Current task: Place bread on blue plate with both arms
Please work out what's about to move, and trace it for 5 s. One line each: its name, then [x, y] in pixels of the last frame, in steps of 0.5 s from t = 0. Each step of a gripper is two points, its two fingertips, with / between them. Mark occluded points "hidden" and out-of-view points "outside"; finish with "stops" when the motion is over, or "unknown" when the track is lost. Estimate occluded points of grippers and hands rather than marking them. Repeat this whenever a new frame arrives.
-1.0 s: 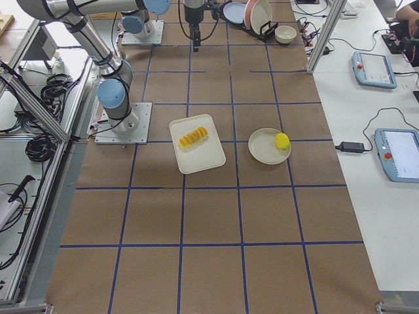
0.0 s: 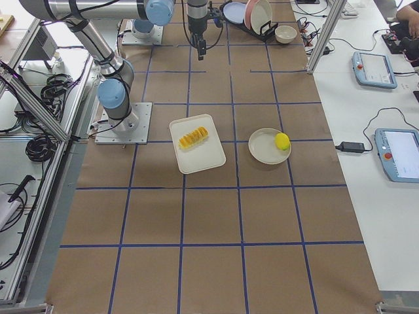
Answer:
ridged yellow bread: [193, 137] [193, 137] [193, 137] [193, 137] [193, 137] [193, 137] [192, 135] [192, 132] [191, 127] [193, 104] [195, 82]
blue plate: [236, 13] [236, 13] [236, 13] [236, 13] [236, 12] [236, 11] [235, 7] [233, 4] [232, 3] [232, 23] [231, 43]
left gripper: [201, 60]/[201, 56] [206, 97]/[206, 93] [206, 116]/[204, 111] [205, 131]/[202, 127] [203, 138]/[199, 133] [200, 139]/[197, 134] [199, 137]/[196, 132] [198, 134]/[196, 129] [197, 129]/[195, 124] [198, 106]/[197, 102] [199, 83]/[199, 79]

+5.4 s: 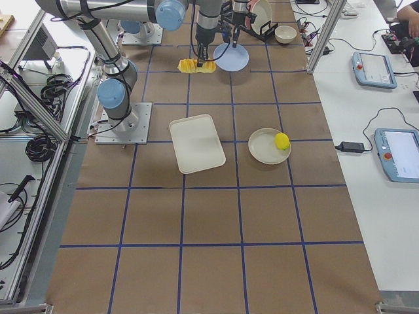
ridged yellow bread: [196, 66] [192, 57] [198, 55] [205, 53] [214, 54] [226, 60] [230, 63] stops
blue plate: [231, 57] [230, 67] stops
left gripper: [200, 67]/[200, 63] [195, 59]/[195, 55] [201, 56]/[201, 53] [209, 54]/[207, 51] [218, 55]/[216, 52] [230, 61]/[228, 58] [237, 63]/[235, 59] [240, 62]/[238, 58] [241, 61]/[239, 57] [224, 59]/[223, 55] [207, 57]/[207, 53]
right gripper: [234, 47]/[234, 45] [234, 55]/[234, 53] [233, 48]/[233, 46] [233, 38]/[233, 36] [232, 32]/[232, 29] outside outside outside outside outside outside

